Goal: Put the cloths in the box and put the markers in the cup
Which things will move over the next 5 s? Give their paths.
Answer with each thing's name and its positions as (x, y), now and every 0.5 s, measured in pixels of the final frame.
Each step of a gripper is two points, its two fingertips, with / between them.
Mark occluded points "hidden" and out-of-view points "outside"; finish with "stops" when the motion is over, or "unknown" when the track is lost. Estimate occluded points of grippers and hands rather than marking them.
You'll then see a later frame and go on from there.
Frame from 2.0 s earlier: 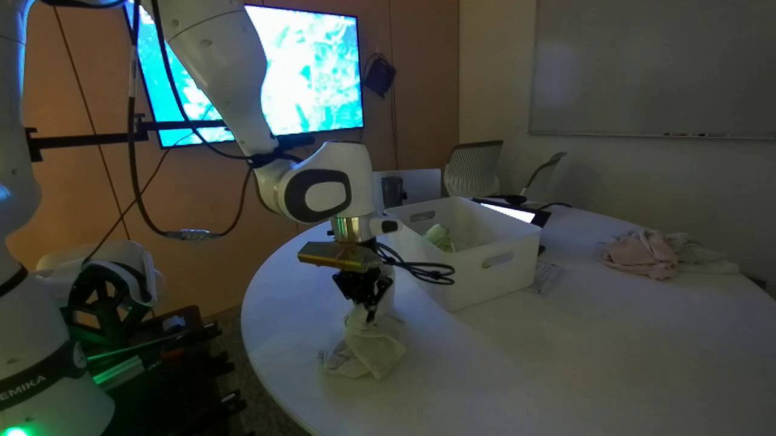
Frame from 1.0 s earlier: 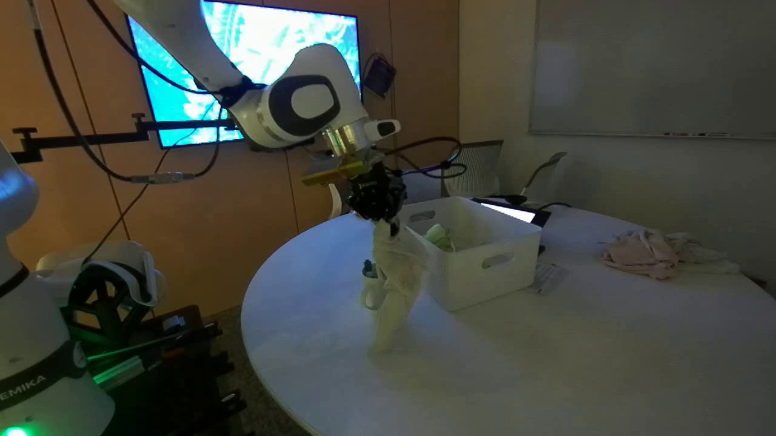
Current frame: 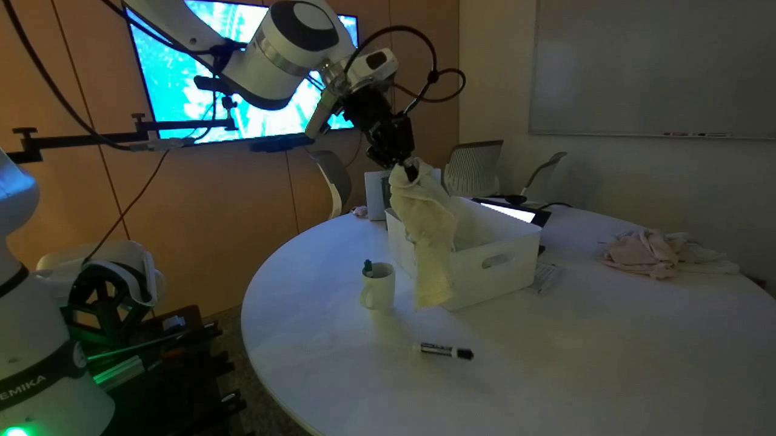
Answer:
white cloth: (426, 228) (416, 204) (412, 180) (425, 158) (441, 173) (454, 229) (458, 247) stops
gripper: (416, 178)/(413, 180) (408, 160)/(405, 163) (402, 136)/(399, 138) (416, 117)/(412, 120) (439, 132)/(434, 136) (473, 140)/(451, 151) (500, 147)/(467, 161) (497, 194)/(460, 202) (462, 260)/(427, 254) (442, 298)/(410, 285) (438, 323)/(410, 303)

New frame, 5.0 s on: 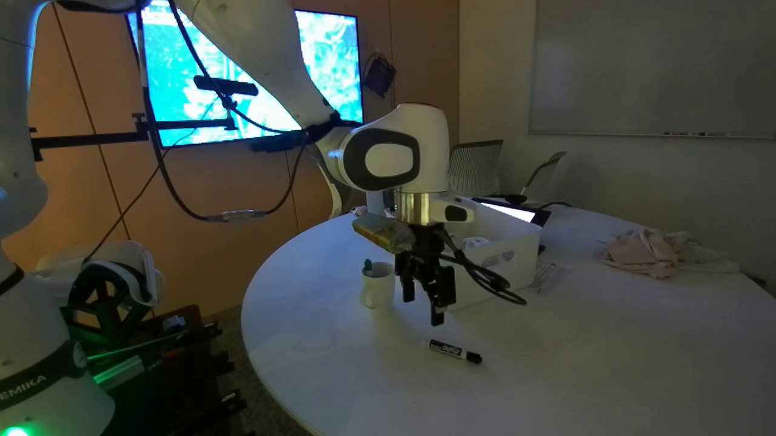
gripper: (438, 323)/(410, 303) (443, 341)/(424, 316) (454, 340)/(444, 314) (469, 353)/(464, 325) (460, 366)/(458, 337) (458, 378)/(457, 348) (462, 377)/(462, 347) (465, 374)/(465, 349) (466, 373)/(466, 351) (467, 364)/(467, 356) (467, 364)/(466, 357)

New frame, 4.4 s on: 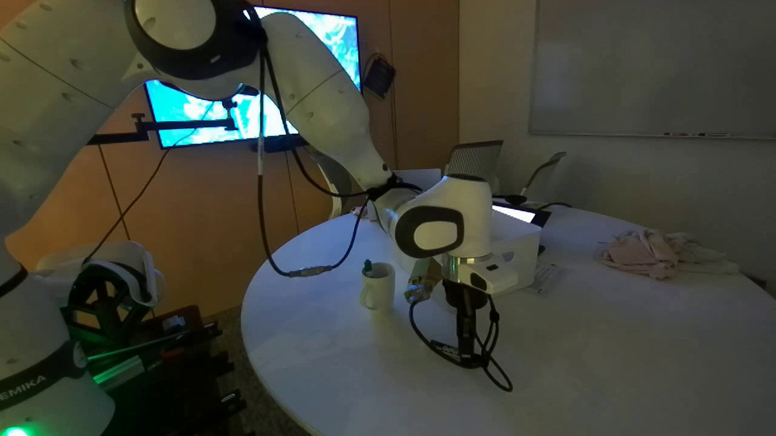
black marker: (455, 351) (455, 341) (455, 330) (449, 321) (430, 314) (412, 301) (398, 285) (390, 272) (392, 263) (394, 260) (397, 254)
gripper: (467, 366)/(467, 355) (467, 364)/(466, 357) (471, 349)/(470, 343) (469, 321)/(466, 316) (447, 317)/(443, 312) (430, 299)/(426, 295) (411, 283)/(406, 280) (403, 266)/(398, 264) (402, 256)/(398, 254) (405, 256)/(401, 253) (411, 244)/(407, 241)

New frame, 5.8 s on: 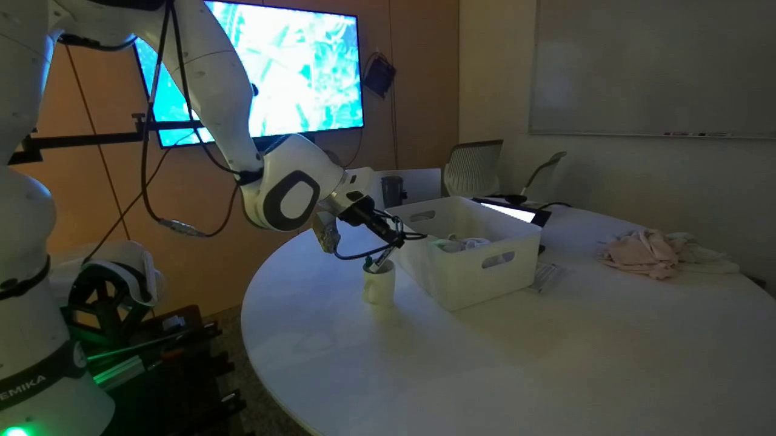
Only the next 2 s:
black marker: (388, 253) (383, 258) (381, 265) stops
gripper: (400, 244)/(397, 241) (398, 247)/(395, 244) (394, 254)/(385, 247) (390, 249)/(367, 243) (384, 270)/(353, 265)

